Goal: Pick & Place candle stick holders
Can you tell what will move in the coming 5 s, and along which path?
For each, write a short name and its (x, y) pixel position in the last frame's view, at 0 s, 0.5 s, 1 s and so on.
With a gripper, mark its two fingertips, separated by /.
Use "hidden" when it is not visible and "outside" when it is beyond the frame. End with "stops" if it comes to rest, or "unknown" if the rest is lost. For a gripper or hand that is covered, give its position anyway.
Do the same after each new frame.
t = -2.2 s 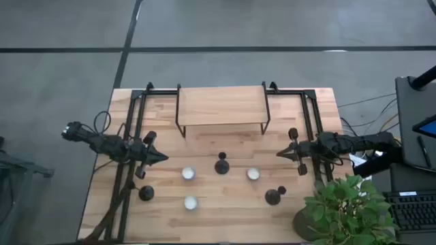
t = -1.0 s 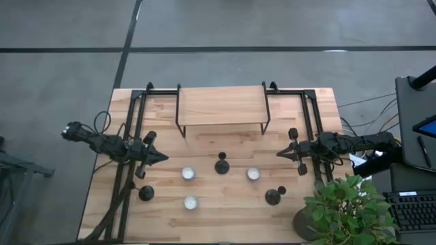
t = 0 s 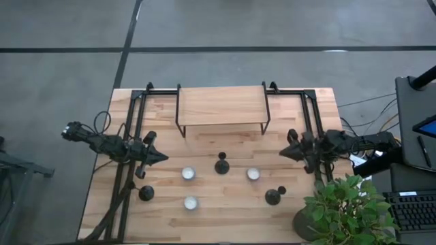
robot's right gripper: (279, 154)/(279, 154) (281, 126)/(281, 126) (271, 146)/(271, 146) (273, 166)/(275, 163) (278, 190)/(279, 176) (280, 197)/(280, 181) (283, 202)/(282, 185) (281, 198)/(281, 186) (280, 196)/(280, 189) stops

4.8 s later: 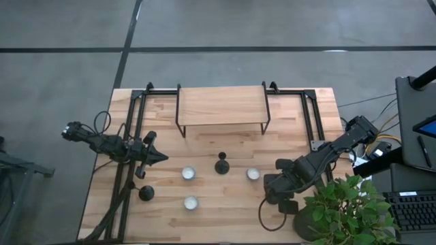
black candlestick holder: (275, 195) (275, 195) (275, 195) (275, 195) (275, 195) (273, 191) (266, 174) (257, 147) (256, 126) (258, 107) (263, 92)
robot's right gripper: (280, 193)/(279, 191) (281, 196)/(280, 187) (284, 200)/(283, 185) (281, 198)/(280, 186) (281, 196)/(280, 188) (281, 194)/(280, 187) (275, 173)/(275, 166) (264, 143)/(266, 137) (262, 122)/(265, 117) (266, 101)/(270, 97) (269, 86)/(274, 84)

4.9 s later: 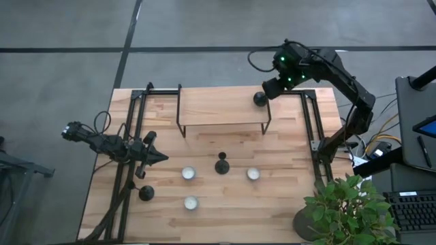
black candlestick holder: (264, 93) (260, 90) (258, 85) (258, 82) stops
robot's right gripper: (270, 89)/(275, 86) (261, 85)/(266, 82) (261, 80)/(266, 77) (260, 78)/(265, 75) (259, 79)/(265, 76) (259, 80)/(265, 76) (254, 93)/(259, 89) (242, 142)/(243, 134) (236, 170)/(237, 159) (227, 172)/(230, 162) (222, 164)/(226, 157)

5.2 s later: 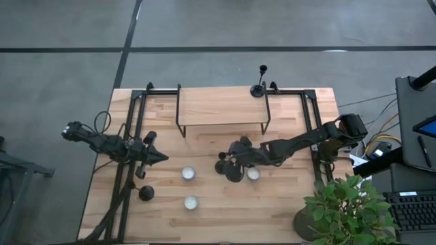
black candlestick holder: (222, 163) (222, 163) (221, 163) (223, 156) (234, 130) (248, 104) (252, 96) (255, 96) stops
robot's right gripper: (222, 162)/(225, 155) (218, 163)/(221, 156) (217, 160)/(218, 156) (217, 153)/(218, 152) (231, 120)/(232, 119) (249, 94)/(250, 93) (252, 87)/(254, 86) (254, 88)/(256, 87) (254, 95)/(260, 92) (251, 108)/(258, 104) (246, 135)/(250, 129)

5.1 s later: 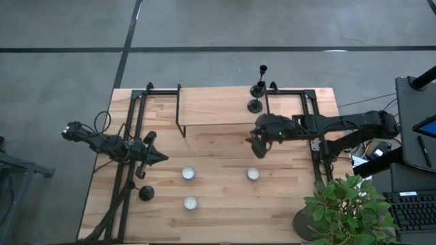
robot's left gripper: (167, 159)/(167, 159) (167, 159)/(167, 159) (167, 157)/(167, 157) (139, 126)/(139, 126) (162, 143)/(162, 143) (171, 151)/(174, 155) (179, 159)/(183, 164) (184, 164)/(188, 169) stops
robot's right gripper: (245, 140)/(249, 134) (247, 166)/(249, 160) (245, 173)/(247, 168) (236, 166)/(238, 163) stops

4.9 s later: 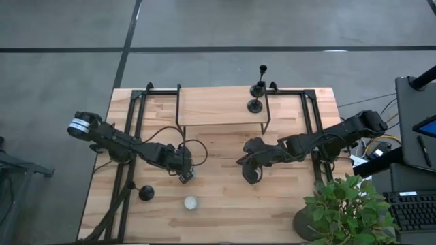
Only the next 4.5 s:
white candle in bluish glass: (189, 174) (191, 157) (193, 140) (196, 124) (192, 108) (189, 95) stops
robot's left gripper: (185, 165)/(187, 167) (188, 166)/(188, 166) (194, 161)/(194, 161) (191, 116)/(191, 116) (183, 88)/(183, 88) (184, 87)/(184, 87) (183, 87)/(185, 88) (167, 101)/(168, 104) (148, 138)/(149, 146) (136, 179)/(137, 192)

